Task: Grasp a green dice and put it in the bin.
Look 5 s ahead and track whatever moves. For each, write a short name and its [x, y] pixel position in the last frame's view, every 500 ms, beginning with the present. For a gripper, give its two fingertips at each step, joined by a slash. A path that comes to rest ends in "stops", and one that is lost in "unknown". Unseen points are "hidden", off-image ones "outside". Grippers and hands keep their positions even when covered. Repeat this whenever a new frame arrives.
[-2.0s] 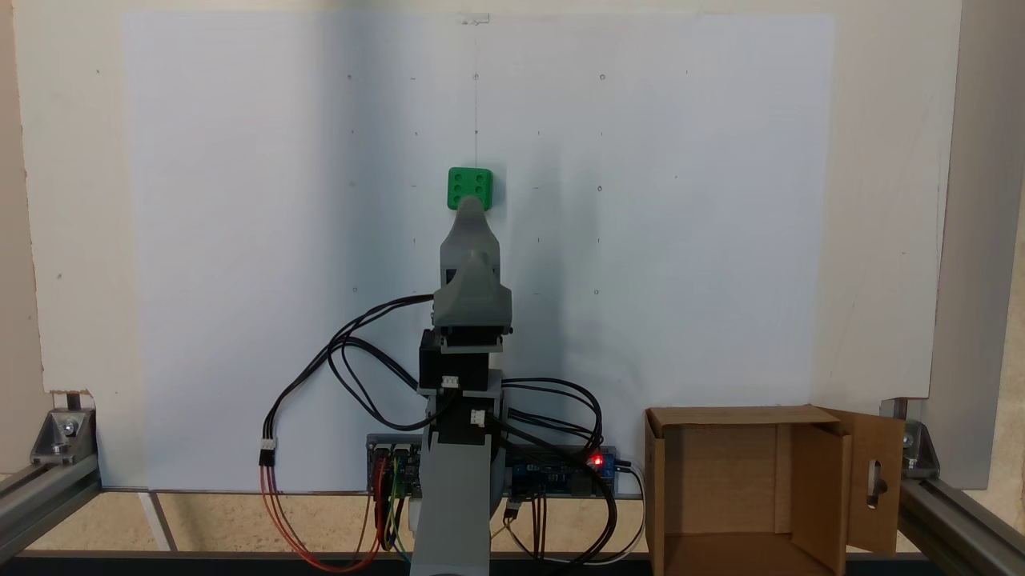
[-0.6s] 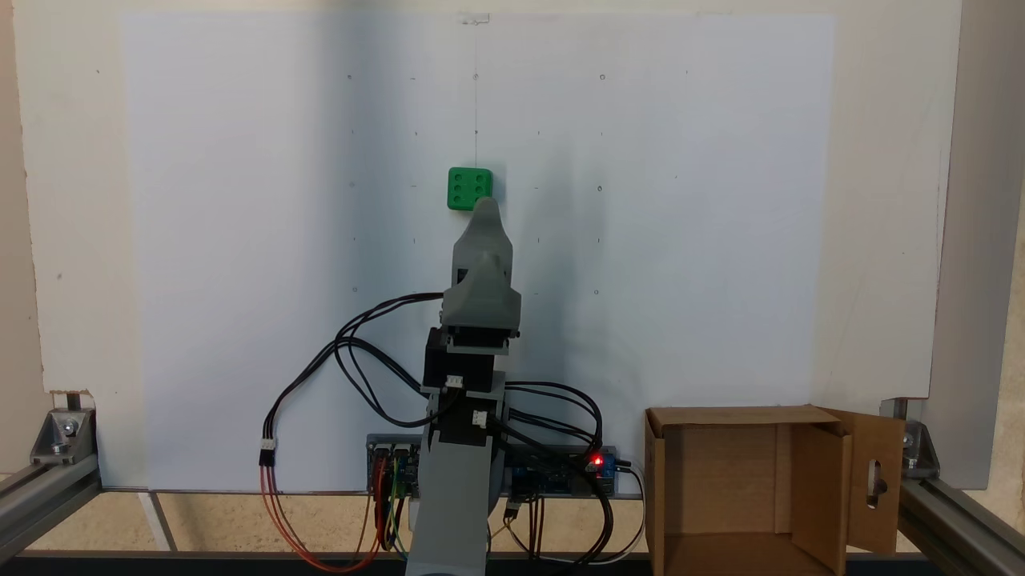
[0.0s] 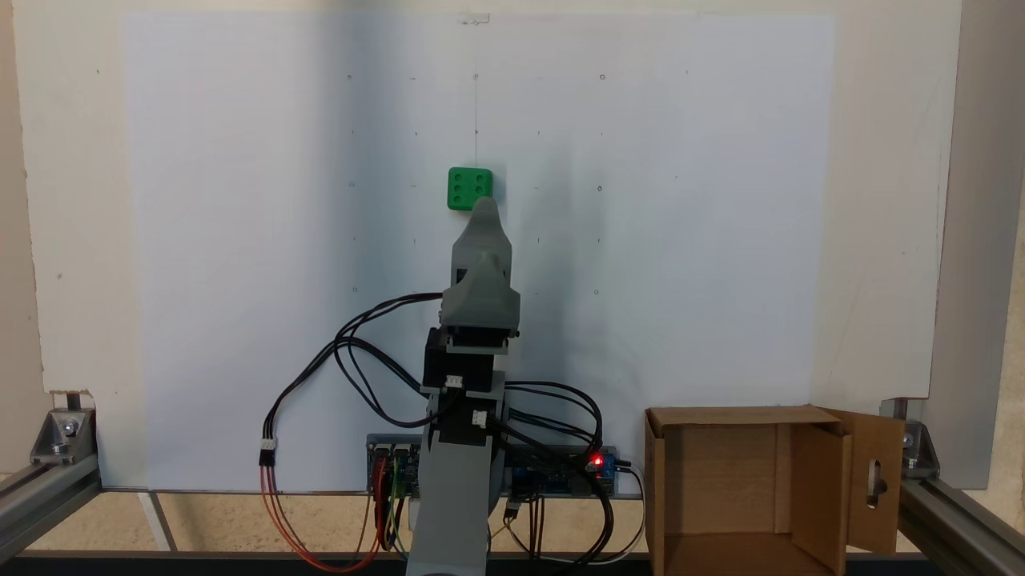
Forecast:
gripper: [472, 331]/[477, 270] [483, 228]/[484, 207] [468, 126]/[470, 144] [477, 116]/[474, 182] [459, 112]/[460, 179] [455, 104]/[457, 172] [455, 110]/[457, 175] [460, 106]/[461, 170] [464, 108]/[464, 171] [466, 107]/[466, 167] [476, 110]/[474, 164]

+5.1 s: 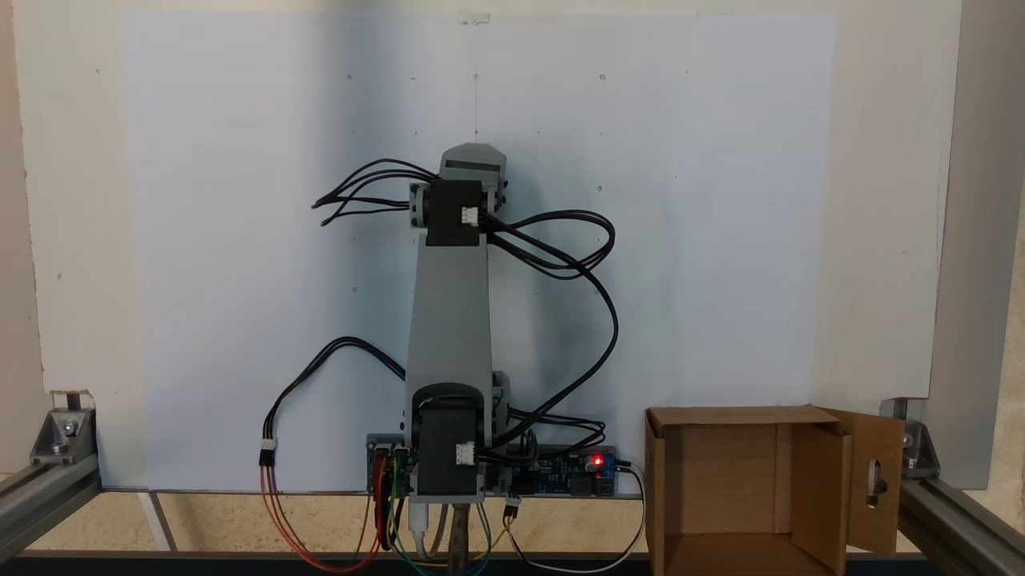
green dice: hidden hidden [538, 221] [783, 432] [771, 443] [759, 453] [746, 464] stops
gripper: [477, 119]/[475, 163] [487, 144]/[484, 175] [600, 158]/[585, 181] [881, 420]/[848, 422] [808, 527]/[775, 526] [826, 503]/[775, 505] [902, 303]/[831, 306] [535, 90]/[529, 130] [447, 165]/[459, 151] [435, 201]/[446, 171] [453, 283]/[462, 236]

